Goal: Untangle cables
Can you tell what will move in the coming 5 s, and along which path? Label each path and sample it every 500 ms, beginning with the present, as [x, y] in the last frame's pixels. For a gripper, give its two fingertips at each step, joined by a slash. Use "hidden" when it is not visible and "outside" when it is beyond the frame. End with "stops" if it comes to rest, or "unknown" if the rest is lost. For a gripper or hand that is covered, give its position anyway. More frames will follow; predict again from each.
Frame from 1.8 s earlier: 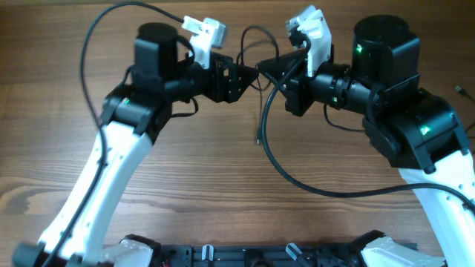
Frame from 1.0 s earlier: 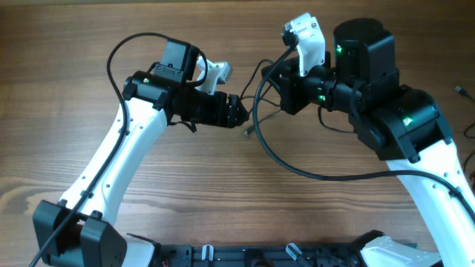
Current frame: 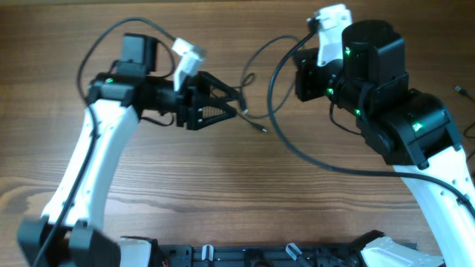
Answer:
thin black cable: [266, 85] [266, 82] [245, 95] [227, 134] [230, 134] [241, 111] [234, 119] [232, 112] [232, 109] [235, 96] [252, 70]
robot's left gripper: [237, 96]/[234, 112] [211, 96]/[210, 121] [207, 99]/[212, 117] [194, 87]/[207, 103] [199, 83]/[209, 97] [208, 76]/[217, 92] [229, 75]/[236, 87] [216, 70]/[216, 70] [140, 61]/[147, 63] [121, 70]/[155, 77] [143, 86]/[167, 90]
robot's right gripper: [300, 54]/[300, 54] [287, 58]/[288, 58] [256, 80]/[256, 79] [239, 125]/[239, 125] [245, 106]/[245, 106] [252, 86]/[252, 86] [239, 99]/[239, 99] [250, 99]/[250, 99] [251, 103]/[251, 102] [256, 80]/[256, 79] [256, 39]/[256, 38]

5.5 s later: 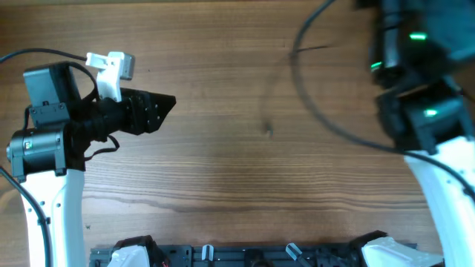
thin black cable: [297, 59] hidden hidden [469, 141] [469, 141] hidden [469, 141] stops
robot's left gripper: [151, 95]/[174, 100] [161, 96]/[185, 104] [163, 98]/[185, 105] [162, 98]/[187, 106] [162, 98]/[186, 106] [157, 103]/[186, 113] [140, 123]/[182, 150] [135, 146]/[181, 175] stops
robot's right gripper: outside outside outside outside [397, 45]/[408, 58] [322, 77]/[348, 63] [356, 205]/[407, 171] outside/[436, 262] [372, 250]/[430, 231] [377, 214]/[453, 196] [352, 139]/[406, 125]

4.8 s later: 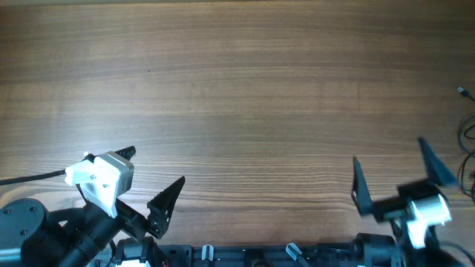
robot's left gripper: [136, 147]/[181, 176] [136, 147]/[181, 176] [136, 147]/[181, 176] [138, 152]/[182, 179] [140, 200]/[186, 228] [129, 261]/outside [164, 185]/[203, 219] [179, 153]/[208, 189] [129, 133]/[171, 140] [128, 143]/[166, 142] [127, 143]/[165, 142]
robot's right gripper: [356, 154]/[416, 135] [355, 131]/[400, 128] [347, 137]/[387, 136] stops

